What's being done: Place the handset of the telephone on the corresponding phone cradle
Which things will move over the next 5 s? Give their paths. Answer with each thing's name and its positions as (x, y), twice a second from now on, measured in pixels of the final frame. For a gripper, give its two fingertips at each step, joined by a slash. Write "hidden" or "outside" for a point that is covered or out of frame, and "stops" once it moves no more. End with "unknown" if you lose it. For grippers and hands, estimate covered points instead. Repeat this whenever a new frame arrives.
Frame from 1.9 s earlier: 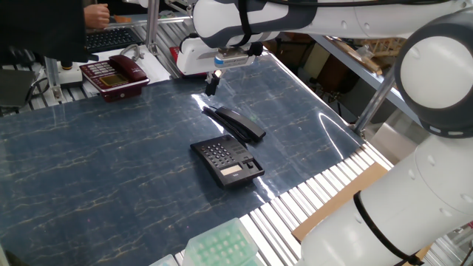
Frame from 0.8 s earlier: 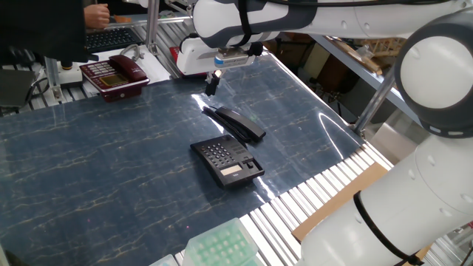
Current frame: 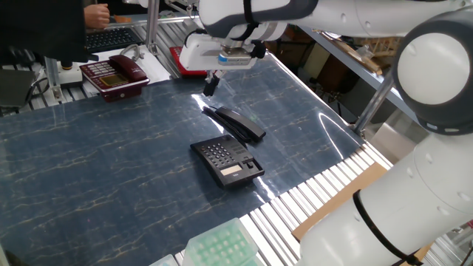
robot gripper: (205, 95)/(210, 95) (205, 94)/(210, 94) (207, 88)/(211, 88) (208, 81)/(212, 81) (208, 79)/(212, 80) (209, 79)/(213, 80) (210, 79)/(213, 79) (211, 79)/(215, 79) (214, 79)/(217, 80) (217, 81)/(221, 81) (224, 82)/(227, 82)

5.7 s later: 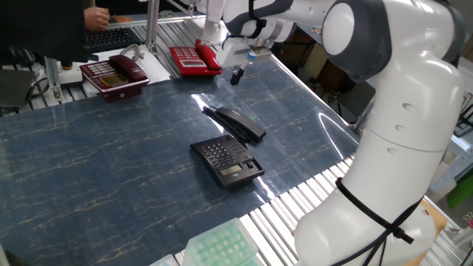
robot gripper: (232, 85)/(236, 83) (233, 88)/(236, 86) (234, 88)/(236, 87) (234, 88)/(237, 88) (234, 89)/(240, 88) (234, 90)/(242, 89) (232, 92)/(246, 88) (229, 93)/(249, 88) (229, 95)/(251, 89) (245, 112)/(264, 104) (245, 119)/(263, 111)

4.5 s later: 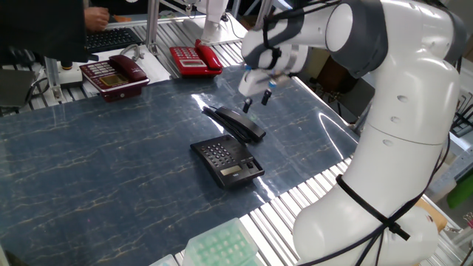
robot gripper: (245, 112)/(264, 104) (245, 119)/(263, 111) (242, 123)/(260, 114) (240, 124)/(258, 115) (239, 125)/(257, 116) (237, 126)/(256, 116) (237, 125)/(256, 116) (237, 125)/(257, 117) (237, 126)/(256, 119) stops

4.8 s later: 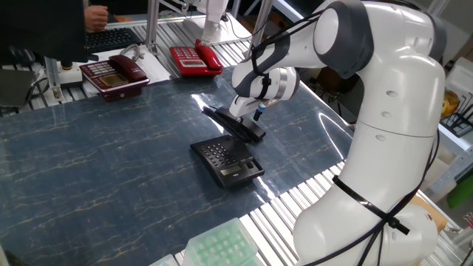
black telephone handset: (241, 123) (241, 123) (243, 123) (243, 123) (247, 120) (251, 120) stops
robot gripper: (236, 128)/(255, 120) (237, 127)/(254, 121) (240, 126)/(251, 122) (240, 126)/(251, 123) (243, 123)/(254, 120) stops

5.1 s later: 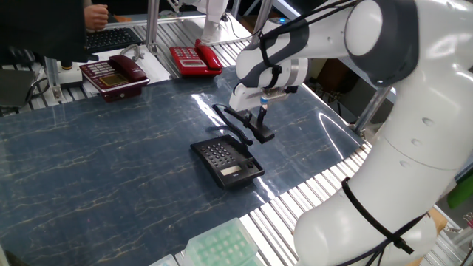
black telephone handset: (251, 123) (251, 134) (249, 141) (245, 148) (244, 150) stops
robot gripper: (245, 126)/(259, 123) (245, 136)/(259, 134) (243, 143)/(257, 141) (239, 150)/(253, 148) (238, 151)/(252, 150) (237, 152)/(251, 151) (237, 152)/(251, 151) (237, 152)/(251, 151) (237, 152)/(252, 151) (233, 153)/(256, 150) (231, 152)/(259, 148)

